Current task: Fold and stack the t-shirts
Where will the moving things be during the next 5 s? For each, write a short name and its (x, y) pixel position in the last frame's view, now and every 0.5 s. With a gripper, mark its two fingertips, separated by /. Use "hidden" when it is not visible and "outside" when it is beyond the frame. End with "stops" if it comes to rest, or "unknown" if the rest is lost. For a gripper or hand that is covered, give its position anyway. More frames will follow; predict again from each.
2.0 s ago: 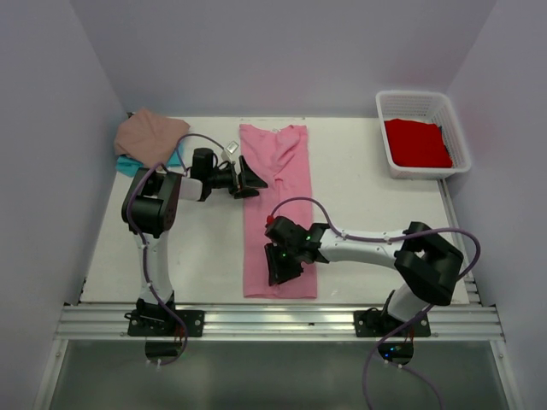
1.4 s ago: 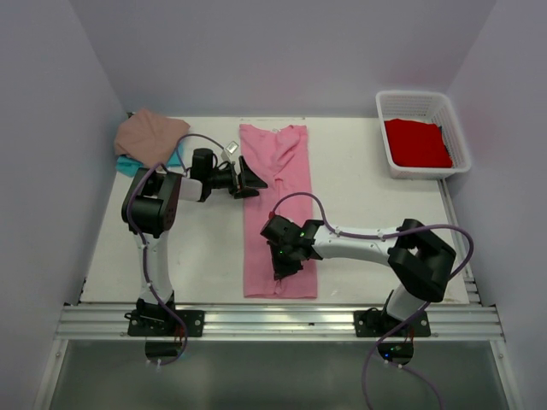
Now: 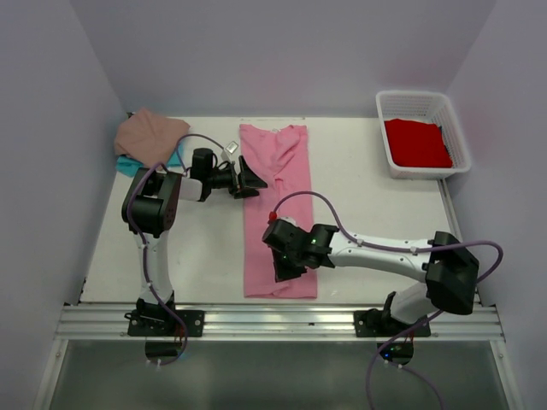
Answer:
robot's left gripper: (258, 194)/(267, 186) (258, 194)/(266, 186) (234, 189)/(252, 183) (238, 242)/(259, 238) (256, 166)/(276, 163) (243, 176)/(260, 169) (260, 153)/(261, 152) (264, 160)/(264, 160) (264, 161)/(264, 161) stops
robot's right gripper: (277, 280)/(277, 280) (278, 286)/(278, 286) (280, 263)/(299, 259) (313, 236)/(332, 237) (293, 162)/(293, 162) (288, 158)/(296, 160) (284, 159)/(291, 161) (285, 161)/(290, 163) (282, 147)/(287, 149) (282, 156)/(287, 158) (283, 162)/(288, 164)

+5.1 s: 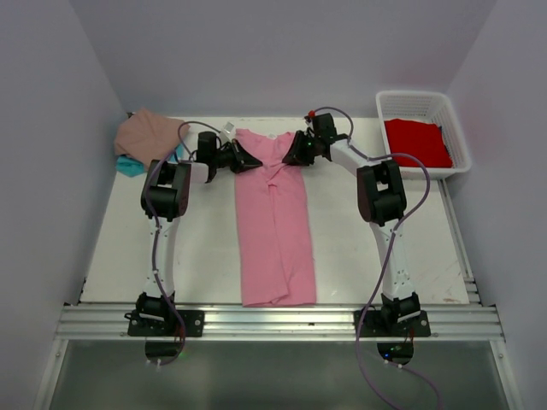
robot's left gripper: (261, 163)/(261, 163) (260, 164)/(261, 163) (260, 164)/(260, 163) (257, 164)/(257, 163) (257, 163)/(257, 163) (257, 163)/(257, 163) (257, 163)/(257, 163) (256, 164)/(257, 163) (256, 164)/(256, 164) (250, 152)/(250, 152) (248, 261)/(266, 257)
robot's right gripper: (283, 162)/(288, 164) (284, 163)/(288, 165) (282, 157)/(286, 159) (280, 162)/(286, 164) (280, 163)/(285, 165) (278, 163)/(278, 163) (283, 167)/(283, 167) (288, 163)/(290, 164) (294, 173)/(304, 174) (303, 189)/(303, 189) (305, 242)/(321, 242)

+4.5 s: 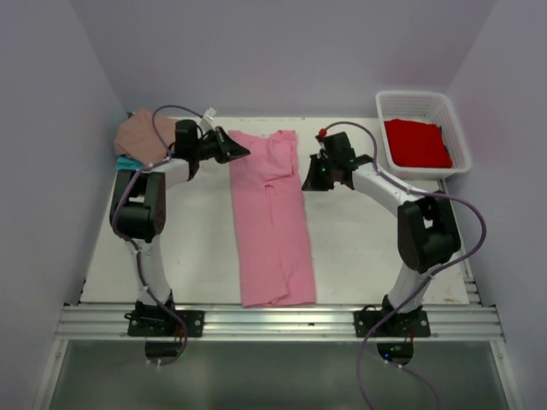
pink t-shirt: (271, 220) (271, 220) (271, 220) (271, 220) (271, 220) (270, 217) (269, 207) (268, 197) (268, 191) (264, 184) (262, 180)
robot's left gripper: (250, 152)/(250, 152) (248, 261)/(266, 258) (239, 296)/(260, 291) (247, 304)/(264, 299) (250, 304)/(262, 300) (253, 303)/(254, 303) (257, 273)/(257, 273) (239, 241)/(240, 241) (249, 214)/(249, 214) (233, 188)/(251, 188) (208, 142)/(236, 137)
robot's right gripper: (303, 189)/(303, 189) (305, 242)/(321, 243) (312, 270)/(325, 272) (315, 289)/(325, 292) (309, 295)/(317, 297) (312, 295)/(312, 295) (304, 267)/(304, 267) (304, 224)/(304, 224) (299, 208)/(299, 208) (282, 164)/(302, 166) (301, 171)/(325, 173)

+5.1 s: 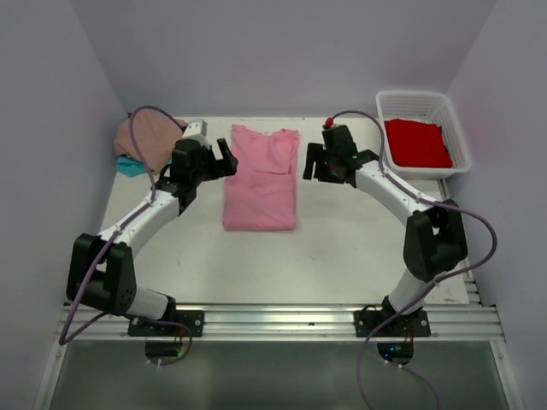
pink t-shirt: (262, 180) (262, 180) (262, 180) (263, 181) (263, 181) (263, 182) (257, 200) (257, 214) (259, 220) (254, 200) (248, 176)
robot's left gripper: (210, 165)/(236, 161) (210, 222)/(235, 218) (220, 224)/(243, 221) (227, 220)/(248, 217) (227, 228)/(248, 225) (242, 228)/(245, 227) (238, 252)/(240, 252) (232, 247)/(233, 247) (234, 231)/(236, 231) (233, 191)/(234, 191) (201, 152)/(223, 142)
robot's right gripper: (305, 176)/(324, 178) (294, 223)/(312, 229) (287, 224)/(299, 229) (293, 230)/(293, 231) (293, 231)/(293, 231) (293, 231)/(293, 231) (299, 238)/(299, 238) (304, 244)/(304, 244) (297, 216)/(297, 216) (289, 178)/(289, 178) (283, 154)/(306, 158)

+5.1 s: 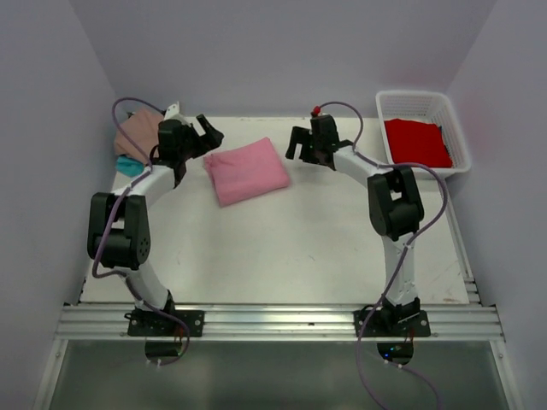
pink t-shirt: (247, 172) (247, 173) (248, 175) (252, 188) (261, 242) (262, 252) (259, 247) (257, 239) (264, 234) (269, 231) (270, 230)
robot's left gripper: (200, 145)/(222, 135) (226, 169)/(235, 165) (261, 179)/(264, 177) (256, 200)/(259, 198) (268, 263)/(272, 262) (272, 235)/(278, 235) (246, 223)/(250, 222) (254, 210)/(257, 209) (239, 225)/(243, 225) (213, 222)/(235, 217) (220, 243)/(242, 235)
robot's right gripper: (287, 155)/(310, 159) (283, 150)/(283, 150) (263, 169)/(263, 169) (281, 189)/(281, 189) (308, 222)/(308, 222) (298, 222)/(298, 222) (292, 233)/(292, 233) (278, 241)/(278, 241) (296, 229)/(296, 229) (302, 218)/(302, 218) (303, 218)/(303, 218)

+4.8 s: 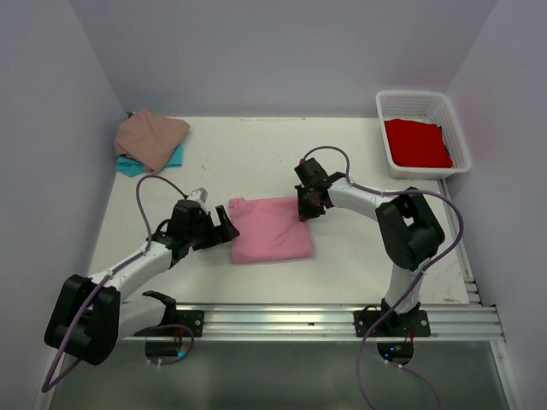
pink t-shirt: (270, 231) (271, 229) (276, 228) (276, 230) (237, 185) (172, 105) (150, 109) (156, 144) (155, 145) stops
folded tan t-shirt: (151, 139) (151, 139) (151, 139) (151, 139) (151, 139) (151, 139) (154, 144) (157, 150) stops
folded teal t-shirt: (149, 155) (149, 155) (149, 155) (149, 155) (149, 155) (149, 155) (151, 158) (154, 163) stops
robot's left gripper: (214, 239)/(238, 232) (233, 238)/(251, 229) (261, 227)/(272, 221) (261, 227)/(262, 227) (226, 178)/(227, 178) (163, 94)/(164, 94) (147, 130)/(148, 129) (154, 155)/(154, 153) (115, 127)/(125, 106) (155, 137)/(155, 137) (154, 147)/(154, 147)
robot's right gripper: (303, 218)/(303, 218) (303, 219)/(303, 219) (302, 219)/(302, 219) (303, 219)/(306, 219) (317, 211)/(332, 211) (327, 232)/(340, 231) (330, 229)/(343, 228) (333, 230)/(345, 230) (332, 236)/(344, 235) (338, 235)/(338, 235) (337, 235)/(345, 234)

